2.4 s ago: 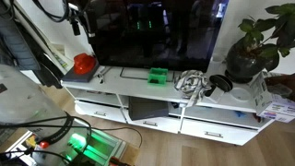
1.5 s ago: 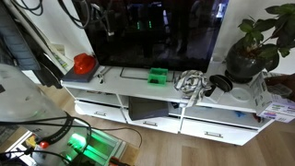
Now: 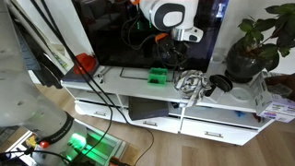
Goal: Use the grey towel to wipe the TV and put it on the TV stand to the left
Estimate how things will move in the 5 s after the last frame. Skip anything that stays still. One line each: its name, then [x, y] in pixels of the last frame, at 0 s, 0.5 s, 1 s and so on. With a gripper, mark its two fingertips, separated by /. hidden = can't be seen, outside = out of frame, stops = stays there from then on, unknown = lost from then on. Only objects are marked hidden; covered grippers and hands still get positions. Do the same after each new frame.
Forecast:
grey striped towel: [192, 86] [192, 86] [192, 86] [192, 86] [192, 86] [192, 86] [192, 86] [191, 86] [189, 86] [189, 85] [185, 80]
gripper: [180, 71]/[173, 62] [182, 71]/[175, 62] [186, 80]/[179, 72] [188, 85]/[181, 77] [186, 84]/[179, 77] [186, 87]/[179, 80] [187, 90]/[181, 84] [185, 87]/[182, 84] [182, 85]/[182, 85] [185, 83]/[184, 82] [183, 76]/[183, 75]

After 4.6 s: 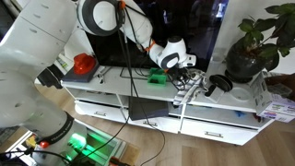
grey striped towel: [189, 85] [184, 79] [178, 74] [177, 75] [170, 74] [154, 69] [125, 60] [113, 57] [121, 55] [123, 57] [125, 59]
gripper: [186, 81]/[185, 81] [183, 74]/[182, 74] [177, 67]/[177, 67] [177, 67]/[176, 66] [168, 66]/[167, 66] [148, 59]/[147, 59] [117, 52]/[117, 53] [109, 48]/[108, 49] [113, 44]/[112, 44] [115, 46]/[115, 47] [122, 48]/[121, 48]

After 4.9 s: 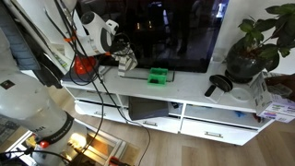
grey striped towel: [124, 59] [128, 61] [130, 64] [134, 65] [138, 65] [140, 65] [131, 67] [124, 67] [126, 67] [137, 66] [141, 65]
gripper: [121, 48]/[120, 48] [126, 50]/[125, 50] [129, 54]/[128, 54] [133, 55]/[133, 56] [141, 56]/[140, 56] [138, 55]/[137, 56] [127, 57]/[126, 58] [118, 58]/[118, 58] [123, 57]/[122, 57] [136, 55]/[135, 55] [141, 53]/[141, 54]

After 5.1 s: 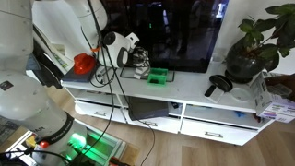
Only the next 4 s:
grey striped towel: [141, 65] [133, 66] [125, 67] [121, 68] [114, 70] [105, 71] [103, 76] stops
gripper: [140, 53]/[140, 53] [128, 54]/[127, 55] [119, 56]/[118, 56] [118, 62]/[117, 62] [108, 63]/[107, 63] [99, 60]/[98, 61] [99, 57]/[94, 59] [101, 49]/[90, 55] [98, 41]/[86, 47]

